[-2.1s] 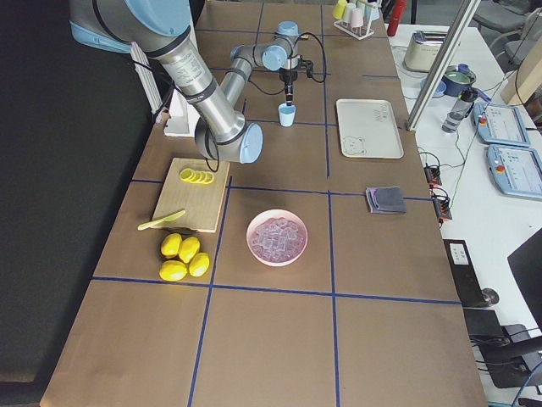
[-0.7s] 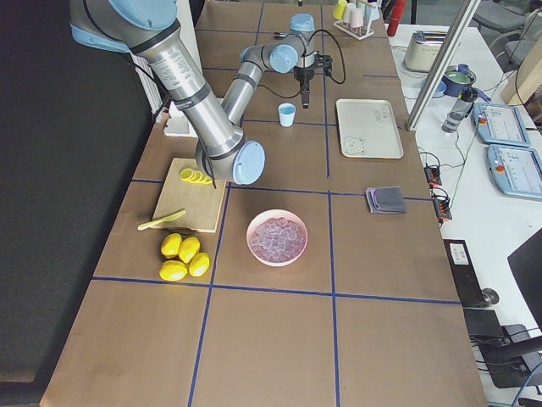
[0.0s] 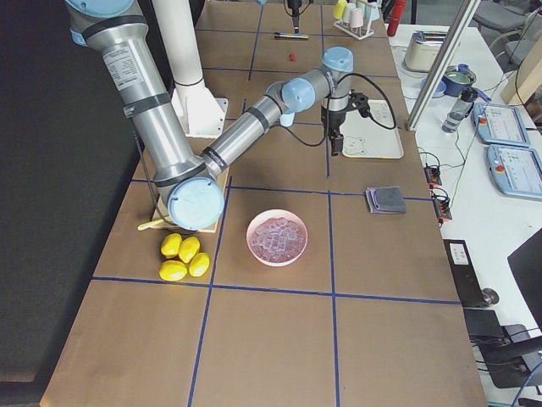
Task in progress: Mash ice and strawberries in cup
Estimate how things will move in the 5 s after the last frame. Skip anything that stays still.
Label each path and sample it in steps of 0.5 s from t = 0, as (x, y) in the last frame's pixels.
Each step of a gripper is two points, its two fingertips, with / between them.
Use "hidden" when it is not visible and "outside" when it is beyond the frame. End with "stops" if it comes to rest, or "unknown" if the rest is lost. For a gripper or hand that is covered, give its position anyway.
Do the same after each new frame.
red strawberry: (292, 57) (292, 57) (292, 57) (292, 57) (292, 57) (292, 57) (292, 56) (291, 56) (292, 58) (298, 71) (297, 83)
robot's left gripper: (295, 28)/(295, 36) (293, 43)/(293, 51) (293, 51)/(293, 60) (293, 53)/(292, 61) (291, 53)/(291, 62) (290, 55)/(290, 62) (290, 57)/(290, 61) (287, 55)/(287, 58) (291, 59)/(291, 61) (294, 73)/(296, 75) (294, 85)/(296, 88)
robot's right gripper: (327, 140)/(335, 159) (327, 168)/(337, 189) (324, 177)/(333, 199) (323, 179)/(332, 201) (323, 181)/(331, 202) (323, 180)/(331, 202) (322, 179)/(330, 201) (321, 178)/(329, 201) (320, 187)/(328, 210) (310, 217)/(315, 244) (297, 250)/(301, 279)

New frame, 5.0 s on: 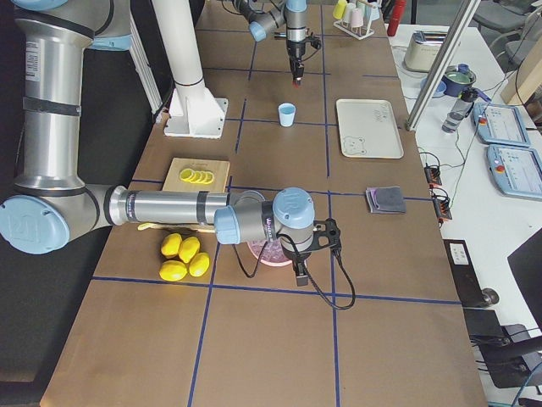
red strawberry: (297, 83) (294, 95) (292, 104) (291, 104) hidden hidden hidden hidden hidden hidden hidden
robot's left gripper: (294, 86)/(295, 88) (290, 99)/(292, 101) (289, 106)/(290, 108) (288, 107)/(289, 109) (286, 105)/(288, 108) (282, 97)/(287, 102) (289, 82)/(293, 87) (303, 62)/(305, 68) (312, 40)/(311, 47) (313, 17)/(311, 25) (307, 15)/(306, 23)
robot's right gripper: (296, 250)/(301, 280) (295, 253)/(299, 283) (295, 253)/(299, 283) (295, 252)/(299, 282) (295, 252)/(299, 282) (294, 253)/(298, 283) (295, 248)/(298, 278) (303, 239)/(305, 270) (305, 244)/(308, 274) stops

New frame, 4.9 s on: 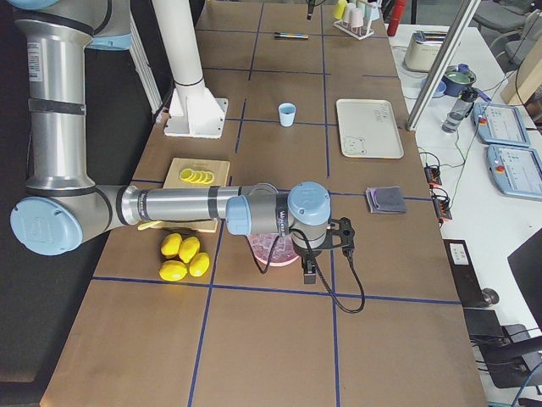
metal muddler with black tip: (291, 36) (291, 36) (291, 36) (291, 36) (291, 36) (291, 36) (292, 36) (292, 36) (295, 34) (307, 25) (320, 16)
robot's left gripper: (307, 14)/(306, 22) (306, 19)/(305, 26) (302, 20)/(303, 27) (299, 29)/(301, 36) (297, 32)/(297, 39) (295, 33)/(295, 41) (294, 35)/(294, 42) (294, 37)/(294, 42) (296, 38)/(296, 40) (305, 29)/(304, 31) (324, 18)/(323, 20)

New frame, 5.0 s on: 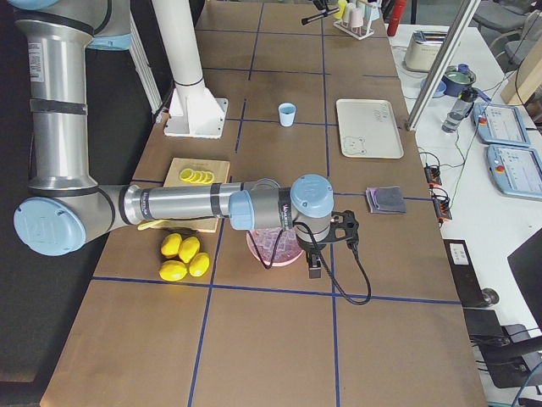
metal muddler with black tip: (321, 15) (323, 23) (324, 31) (313, 45) (303, 59) (295, 71) (295, 76) (295, 82) (294, 86) (293, 90) (292, 92)
robot's left gripper: (325, 18)/(323, 20) (338, 16)/(335, 18) (331, 31)/(328, 32) (319, 43)/(315, 44) (308, 59)/(304, 59) (300, 68)/(295, 69) (300, 74)/(295, 74) (299, 77)/(295, 78) (300, 82)/(296, 82) (297, 85)/(293, 86) (297, 88)/(292, 89)

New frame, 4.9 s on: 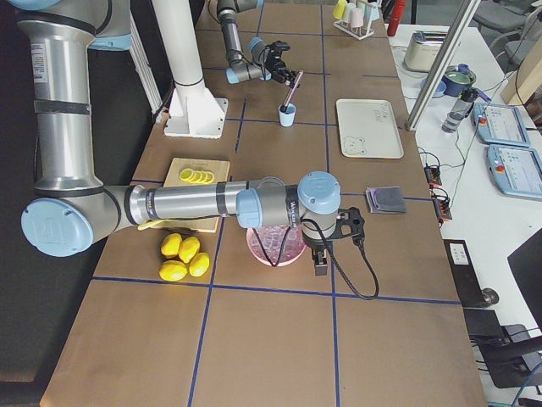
metal muddler with black tip: (292, 92) (292, 91) (293, 89) (296, 84) (311, 71) (326, 57) (332, 43) (326, 28) (320, 17) (312, 22) (304, 27)
robot's left gripper: (297, 88)/(292, 89) (298, 92)/(294, 93) (299, 93)/(294, 94) (299, 83)/(295, 83) (305, 65)/(300, 65) (325, 56)/(321, 56) (348, 42)/(346, 43) (342, 22)/(341, 23) (321, 22)/(321, 24) (311, 24)/(311, 26) (308, 30)/(308, 33)

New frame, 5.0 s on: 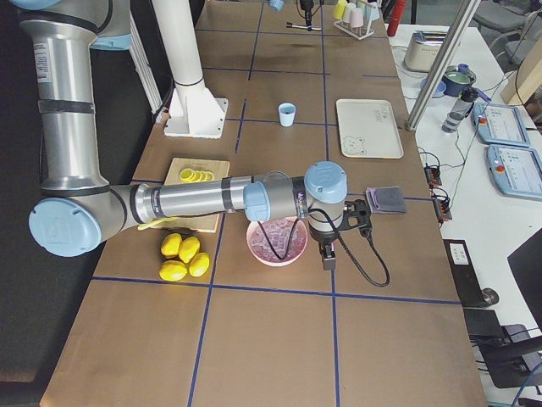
metal muddler with black tip: (304, 27) (299, 26) (296, 33) (293, 35) stops
robot's left gripper: (308, 30)/(307, 33) (303, 30)/(303, 33) (299, 37)/(299, 40) (295, 38)/(295, 41) (294, 38)/(294, 40) (295, 34)/(293, 41) (294, 32)/(293, 39) (298, 18)/(295, 24) outside/(293, 5) outside outside

